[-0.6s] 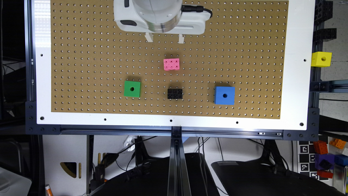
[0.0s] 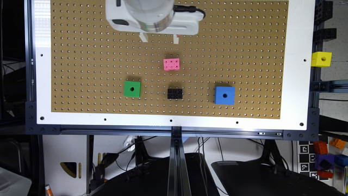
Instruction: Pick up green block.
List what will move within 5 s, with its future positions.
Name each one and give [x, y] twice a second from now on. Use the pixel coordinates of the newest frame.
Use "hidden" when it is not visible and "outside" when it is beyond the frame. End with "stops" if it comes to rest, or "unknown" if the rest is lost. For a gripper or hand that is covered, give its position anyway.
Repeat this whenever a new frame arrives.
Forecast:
gripper: [159, 39] [144, 51] [129, 65] [124, 68] [117, 75] [122, 80] [128, 83] [131, 85] [132, 87] stops

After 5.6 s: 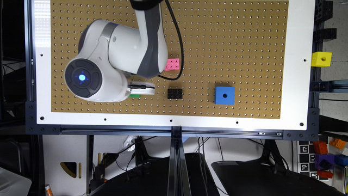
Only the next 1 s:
green block: [132, 89] [128, 88] [122, 86]
gripper: [132, 90] [127, 89] [121, 87]

